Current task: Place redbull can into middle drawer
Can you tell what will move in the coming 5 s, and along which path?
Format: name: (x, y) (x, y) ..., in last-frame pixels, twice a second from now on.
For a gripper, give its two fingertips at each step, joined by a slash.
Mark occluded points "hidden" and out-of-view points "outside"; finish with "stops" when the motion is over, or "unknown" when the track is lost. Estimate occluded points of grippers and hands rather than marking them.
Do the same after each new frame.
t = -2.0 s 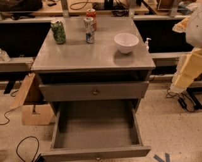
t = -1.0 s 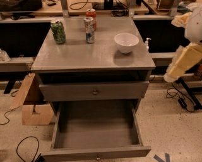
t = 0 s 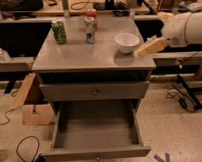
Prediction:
robot gripper with yellow fingers: (135, 55)/(158, 15) (129, 49)/(151, 12) (116, 44)/(133, 14) (101, 43)/(119, 17) (86, 42)/(106, 20) (82, 38)/(102, 19) (80, 31)/(97, 18) (82, 25)/(91, 17) (82, 23)/(89, 16) (81, 23)/(88, 16) (80, 22)/(88, 16)

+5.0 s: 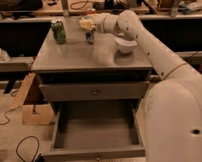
silver and blue Red Bull can: (89, 29) (92, 25) (93, 31) (90, 51) (93, 71) (95, 84) (95, 88) (93, 98) (93, 109) (93, 111) (89, 114)
robot gripper with yellow fingers: (80, 22)/(88, 16) (82, 17)/(92, 9) (82, 22)/(93, 13) (78, 44)/(89, 33) (82, 65)/(92, 54) (85, 80)/(94, 69) (86, 84)/(94, 73) (85, 95)/(92, 84) (85, 108)/(89, 97) (86, 111)/(89, 100) (82, 114)/(86, 103)

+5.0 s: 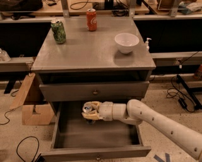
silver and blue Red Bull can: (89, 114) (81, 120) (77, 124) stops
robot gripper with yellow fingers: (82, 114)/(86, 103) (75, 119)/(78, 109) (71, 123)/(74, 114) (71, 126)/(74, 116) (71, 126)/(74, 116) (71, 128)/(75, 115) (71, 135)/(77, 111) (73, 139)/(80, 110) (75, 141)/(84, 112) (79, 143)/(89, 113) (85, 144)/(95, 112)

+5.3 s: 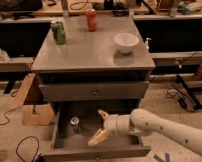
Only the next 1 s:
robot gripper with yellow fingers: (89, 144)/(99, 111) (105, 131)/(113, 94) (121, 117)/(128, 78)

